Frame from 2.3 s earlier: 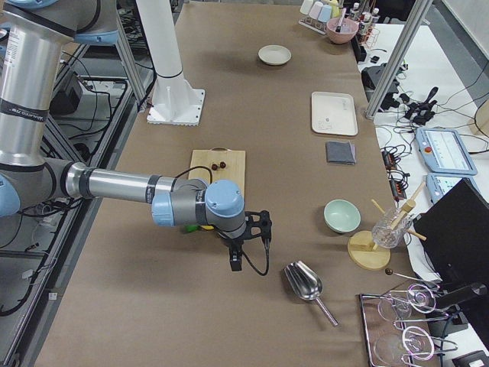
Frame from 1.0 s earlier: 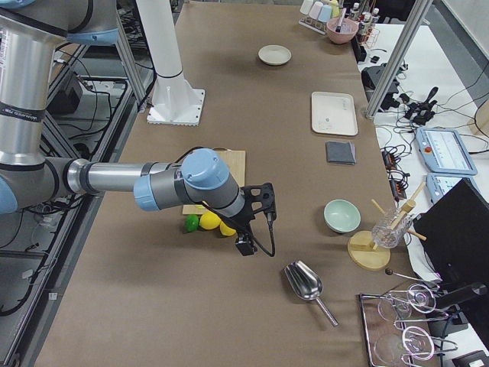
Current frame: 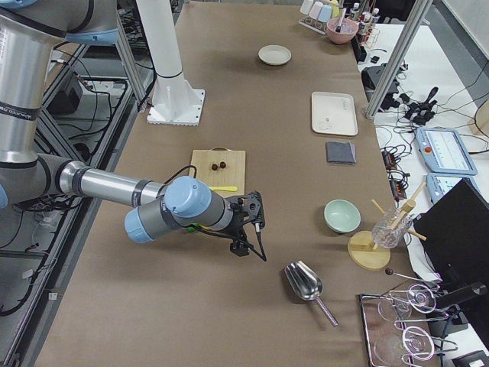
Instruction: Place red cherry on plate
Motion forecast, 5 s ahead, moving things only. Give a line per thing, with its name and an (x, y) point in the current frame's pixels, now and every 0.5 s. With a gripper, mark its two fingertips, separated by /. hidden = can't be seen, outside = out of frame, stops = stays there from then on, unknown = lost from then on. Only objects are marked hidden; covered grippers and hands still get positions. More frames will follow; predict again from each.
cream round plate: (274, 55) (274, 55) (274, 55) (274, 55) (274, 58) (274, 62) (273, 68) (268, 83) (262, 98) (259, 108) (259, 108)
robot's left gripper: outside (278, 22)/(274, 26) (281, 39)/(278, 43) (279, 47)/(276, 50) (277, 49)/(276, 50) (278, 49)/(278, 49) (277, 62)/(276, 63) (267, 85)/(267, 85) (261, 93)/(261, 93) (268, 79)/(267, 84) (286, 29)/(285, 36)
robot's right gripper: (248, 217)/(251, 246) (264, 203)/(264, 228) (265, 196)/(266, 219) (265, 193)/(266, 216) (265, 193)/(266, 215) (265, 193)/(266, 215) (265, 191)/(266, 214) (265, 190)/(266, 212) (265, 188)/(266, 211) (262, 176)/(261, 198) (253, 168)/(250, 188)

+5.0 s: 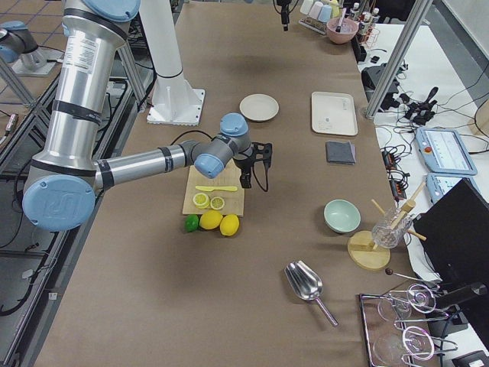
dark red cherry pair: hidden (219, 166) (219, 166) (219, 166) (219, 167) (223, 160) (232, 141) (241, 122) (251, 105) (256, 103) (258, 106)
robot's left gripper: (288, 24)/(286, 31) outside outside outside outside outside outside outside outside stops
robot's right gripper: (252, 168)/(249, 187) (240, 161)/(237, 178) (227, 159)/(225, 174) (221, 161)/(220, 173) (221, 166)/(221, 172) (224, 167)/(224, 171) (235, 148)/(235, 152) (245, 119)/(244, 122) (255, 102)/(254, 105) (262, 96)/(259, 103) (276, 97)/(271, 108)

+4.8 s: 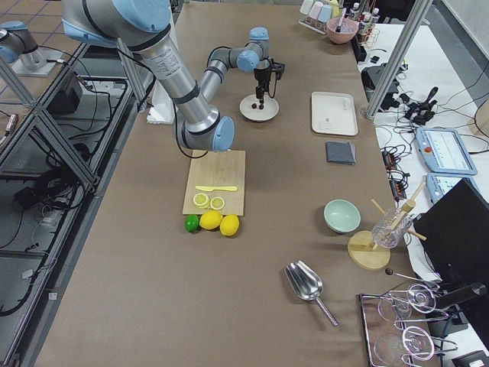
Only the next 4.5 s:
robot's right gripper: (267, 94)/(263, 104) (283, 108)/(280, 120) (291, 139)/(293, 154) (281, 191)/(286, 213) (257, 238)/(257, 265) (254, 241)/(253, 269) (250, 245)/(248, 273) (244, 243)/(241, 271) stops

